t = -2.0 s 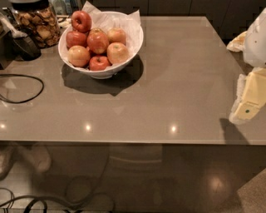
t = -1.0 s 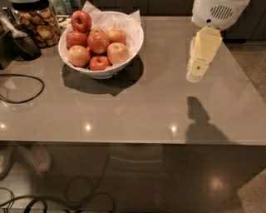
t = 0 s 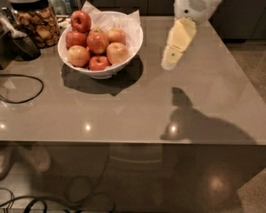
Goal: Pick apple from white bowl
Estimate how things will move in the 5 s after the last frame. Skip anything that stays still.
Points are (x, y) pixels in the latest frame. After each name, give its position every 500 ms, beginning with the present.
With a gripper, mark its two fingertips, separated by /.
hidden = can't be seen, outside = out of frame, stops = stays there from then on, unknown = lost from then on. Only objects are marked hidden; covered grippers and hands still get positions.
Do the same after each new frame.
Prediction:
cream robot gripper: (167, 67)/(169, 47) (144, 62)/(146, 42) (135, 59)/(137, 40) (121, 51)/(123, 33) (116, 45)/(119, 30) (117, 48)/(121, 33) (116, 54)/(122, 39) (113, 52)/(119, 38) (111, 51)/(118, 37) (107, 51)/(116, 37) (105, 52)/(115, 37)

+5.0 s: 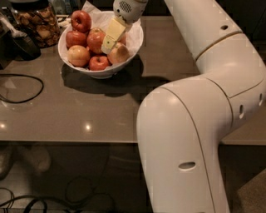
yellow-red apple: (118, 53) (118, 53) (118, 54) (118, 54) (118, 53) (117, 53) (117, 53) (124, 45) (130, 38) (123, 24) (116, 10)
cream robot gripper: (105, 52)/(115, 37) (105, 55)/(116, 41) (106, 59)/(118, 44) (108, 61)/(119, 46) (110, 61)/(120, 47) (112, 62)/(120, 48) (111, 62)/(120, 48) (119, 51)/(127, 40) (124, 43)/(132, 33) (118, 29)/(126, 19) (112, 15)/(120, 7)

